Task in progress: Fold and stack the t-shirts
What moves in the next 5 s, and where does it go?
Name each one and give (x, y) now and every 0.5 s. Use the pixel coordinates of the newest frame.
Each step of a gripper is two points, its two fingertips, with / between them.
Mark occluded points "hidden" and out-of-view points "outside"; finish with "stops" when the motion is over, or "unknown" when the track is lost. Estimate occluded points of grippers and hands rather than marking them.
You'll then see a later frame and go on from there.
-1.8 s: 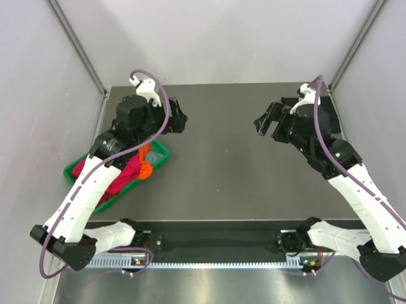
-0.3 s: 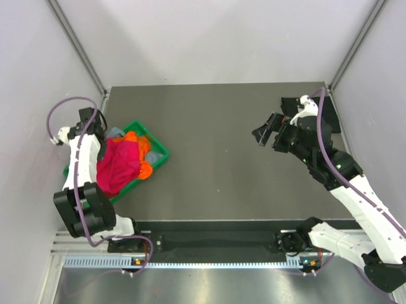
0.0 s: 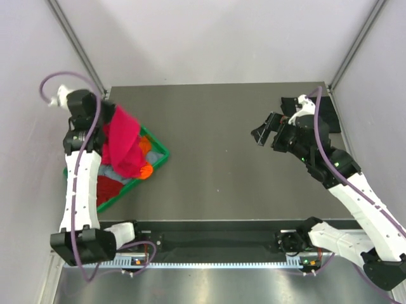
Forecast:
pink t-shirt: (123, 143) (237, 120) (243, 163) (244, 172) (245, 171) (245, 144) (239, 139) (240, 160) (240, 164) stops
robot's left gripper: (114, 102)/(114, 102) (211, 101)/(211, 101) (187, 152)/(196, 151) (196, 178)/(204, 177) (208, 183)/(209, 182) (213, 132)/(213, 132) (199, 126)/(199, 126) (203, 143)/(203, 143) (205, 143)/(207, 143) (180, 137)/(191, 137) (188, 176)/(195, 178)
robot's right gripper: (253, 131)/(275, 136) (254, 130)/(275, 135) (257, 149)/(278, 159) (280, 164)/(290, 176) (276, 164)/(281, 170) (290, 118)/(290, 118) (302, 123)/(302, 123) (299, 137)/(299, 137) (284, 143)/(284, 143) (276, 129)/(285, 135) (279, 155)/(287, 162)

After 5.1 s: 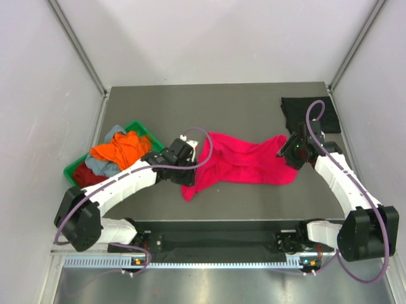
pink t-shirt: (240, 163) (240, 163) (242, 163) (245, 161) (248, 159) (253, 167) (245, 170) (242, 171) stops
robot's left gripper: (187, 182)/(194, 185) (185, 195)/(192, 198) (190, 190)/(190, 190) (191, 181)/(191, 181) (188, 168)/(188, 168) (186, 174)/(186, 174) (181, 178)/(181, 178) (173, 172)/(173, 172) (177, 174)/(177, 174) stops
robot's right gripper: (278, 156)/(286, 162) (285, 163)/(293, 171) (293, 165)/(301, 173) (299, 168)/(299, 168) (326, 136)/(326, 136) (330, 141)/(330, 141) (268, 155)/(270, 155) (270, 146)/(280, 148) (269, 163)/(279, 165) (261, 171)/(269, 172) (265, 169)/(275, 172)

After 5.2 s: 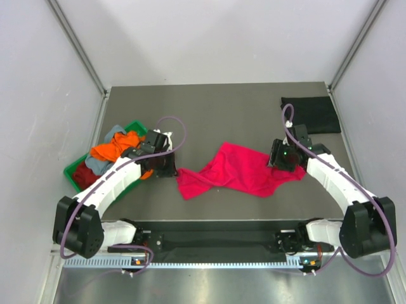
pink t-shirt: (242, 171) (242, 171) (242, 171) (243, 171) (249, 168) (258, 170) (258, 184) (258, 181) stops
robot's left gripper: (178, 176)/(178, 176) (178, 177)/(178, 177) (177, 177)/(177, 177) (178, 176)/(178, 176) (179, 158)/(179, 158) (171, 153)/(171, 153) (182, 167)/(185, 167) (178, 157)/(186, 159) (180, 175)/(188, 179) (176, 176)/(184, 181) (176, 177)/(183, 182)
robot's right gripper: (268, 165)/(278, 168) (264, 163)/(272, 165) (263, 165)/(270, 167) (271, 164)/(271, 164) (327, 127)/(327, 127) (362, 126)/(362, 126) (329, 144)/(329, 144) (321, 136)/(321, 136) (315, 134)/(315, 134) stops

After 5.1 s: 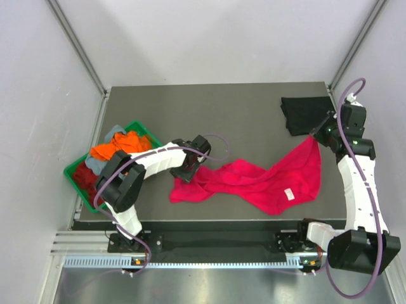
pink t-shirt: (258, 181) (258, 181) (258, 181) (258, 181) (258, 181) (258, 181) (258, 181) (258, 181) (258, 180) (250, 165) (253, 138)
robot's left gripper: (176, 177)/(183, 182) (176, 175)/(181, 179) (177, 174)/(183, 178) (182, 176)/(185, 178) (178, 176)/(184, 180) (181, 177)/(183, 179) (179, 175)/(182, 177) (178, 173)/(182, 176) (183, 169)/(183, 169) (187, 148)/(187, 148) (177, 64)/(177, 64)
robot's right gripper: (314, 133)/(314, 133) (313, 133)/(313, 133) (313, 133)/(313, 133) (312, 133)/(312, 133) (311, 132)/(311, 132) (311, 133)/(311, 133) (311, 133)/(311, 133) (311, 133)/(311, 133) (310, 134)/(310, 134) (305, 133)/(305, 133) (339, 43)/(340, 43)

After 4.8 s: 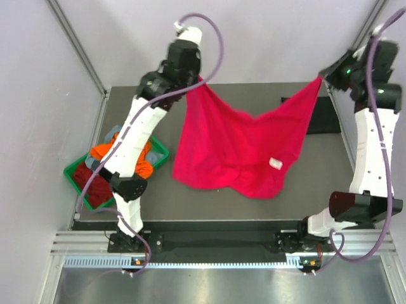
pink t-shirt: (241, 144) (276, 126) (270, 185) (264, 145) (276, 111) (285, 130) (268, 164) (251, 163) (245, 156) (245, 157) (246, 161)
robot's left gripper: (190, 73)/(190, 73) (169, 95)/(169, 95) (164, 128)/(164, 128) (178, 104)/(178, 104) (180, 80)/(180, 80) (160, 98)/(160, 98) (187, 98)/(187, 98) (184, 116)/(184, 116) (174, 106)/(174, 106) (174, 112)/(174, 112) (176, 117)/(176, 117)
robot's right gripper: (321, 74)/(321, 74) (353, 80)/(353, 80) (399, 134)/(399, 134) (332, 76)/(332, 76) (366, 45)/(366, 45) outside (404, 56)/(404, 56) (299, 90)/(299, 90) (285, 74)/(285, 74) (288, 82)/(289, 82) (300, 110)/(300, 110)

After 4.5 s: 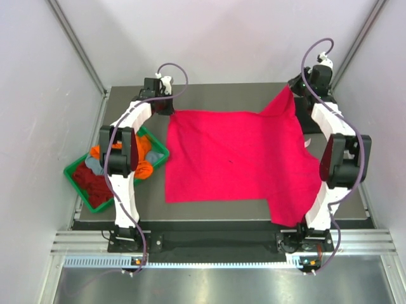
pink t-shirt: (246, 157) (246, 161) (247, 165) (247, 168) (247, 168) (247, 168) (247, 168) (247, 168) (251, 156) (259, 141) (272, 170)
robot's left gripper: (174, 113)/(174, 113) (176, 118)/(176, 118) (180, 141)/(180, 141) (182, 143)/(182, 143) (183, 143)/(183, 143) (184, 143)/(184, 143) (184, 143)/(184, 143) (183, 142)/(183, 142) (173, 70)/(173, 70) (159, 80)/(159, 80) (141, 96)/(141, 96)
robot's right gripper: (289, 82)/(289, 82) (299, 118)/(299, 118) (296, 158)/(302, 162) (294, 161)/(298, 163) (287, 176)/(292, 180) (289, 175)/(290, 176) (288, 174)/(290, 176) (292, 168)/(292, 168) (366, 52)/(366, 52) (381, 74)/(381, 74) outside

